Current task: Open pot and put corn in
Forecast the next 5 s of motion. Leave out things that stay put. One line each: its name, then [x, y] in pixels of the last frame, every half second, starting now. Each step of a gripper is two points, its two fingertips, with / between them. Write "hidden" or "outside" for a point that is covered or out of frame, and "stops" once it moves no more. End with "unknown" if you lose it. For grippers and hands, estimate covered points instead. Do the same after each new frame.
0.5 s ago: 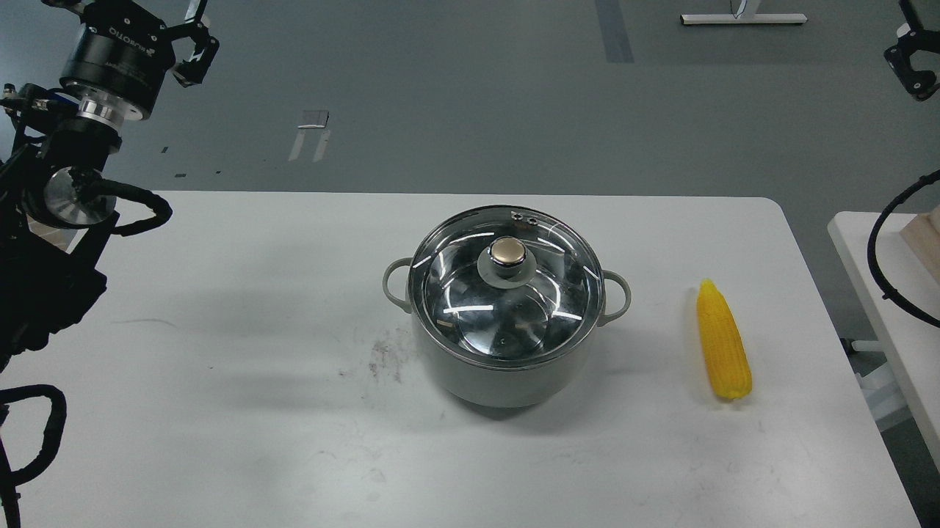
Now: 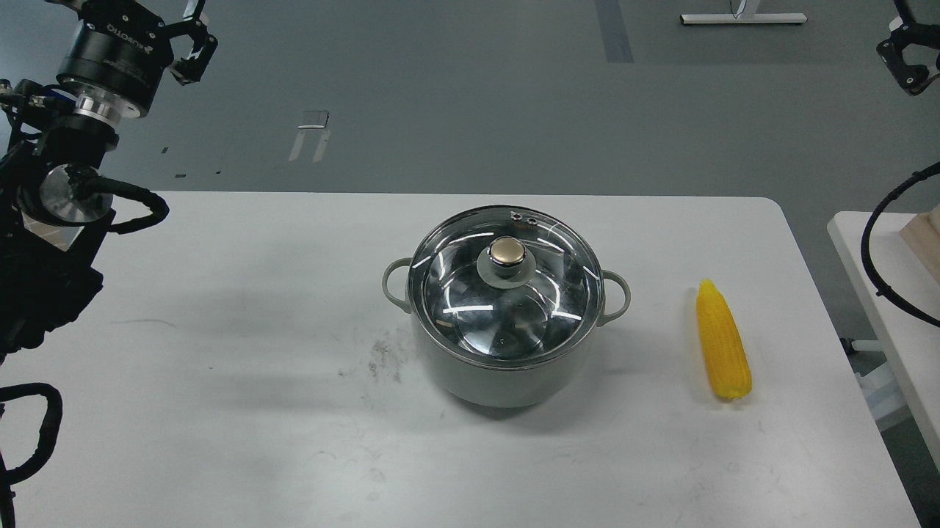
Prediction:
glass pot lid with brass knob: [507, 283] [507, 283] [507, 283] [507, 283] [507, 283] [507, 283] [507, 283] [507, 283] [508, 279] [488, 224] [286, 227]
robot's left gripper: outside outside/[193, 7] outside/[145, 6] outside [451, 91]/[427, 91] [479, 251]/[456, 207] [510, 264]/[487, 221] [514, 278]/[497, 246] [514, 267]/[504, 248] [477, 183]/[464, 166] [276, 217]/[263, 205]
robot's right gripper: outside outside/[869, 9] outside/[779, 9] outside/[782, 12] outside/[826, 18] outside/[831, 17] outside/[831, 17] outside/[827, 27] stops

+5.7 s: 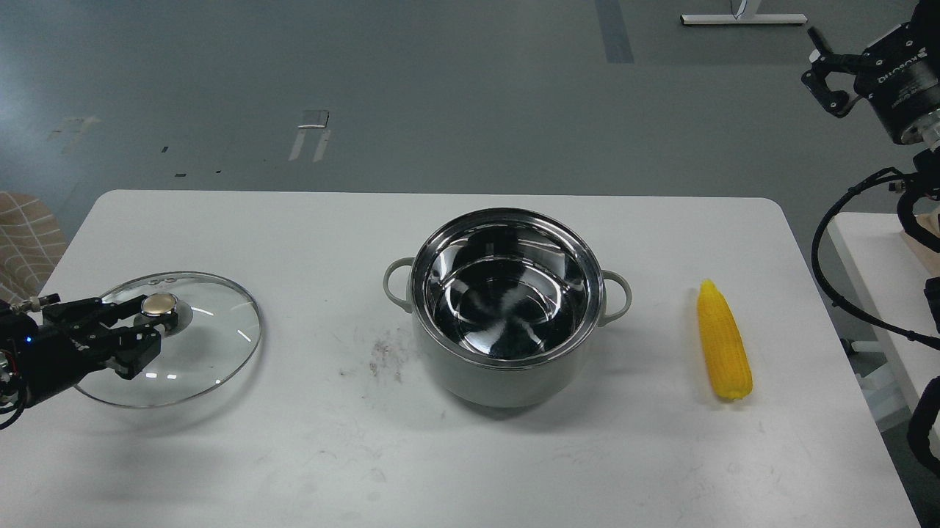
glass pot lid with brass knob: [167, 339] [183, 345] stops
yellow corn cob: [723, 340] [723, 340] [723, 340] [723, 340] [723, 340] [723, 340] [723, 336] [700, 302] [579, 191] [497, 281] [498, 307]
robot's left gripper: [170, 317]/[154, 308] [185, 339]/[150, 322] [182, 249]/[135, 237] outside/[189, 8] outside outside outside outside stops
robot's right gripper: outside/[814, 27] outside/[811, 27] outside/[825, 25] outside/[870, 39] [814, 89]/[855, 126] [711, 267]/[767, 268] [691, 322]/[721, 324] [709, 284]/[709, 284] [547, 163]/[547, 163] [473, 267]/[511, 262] [468, 271]/[520, 265]

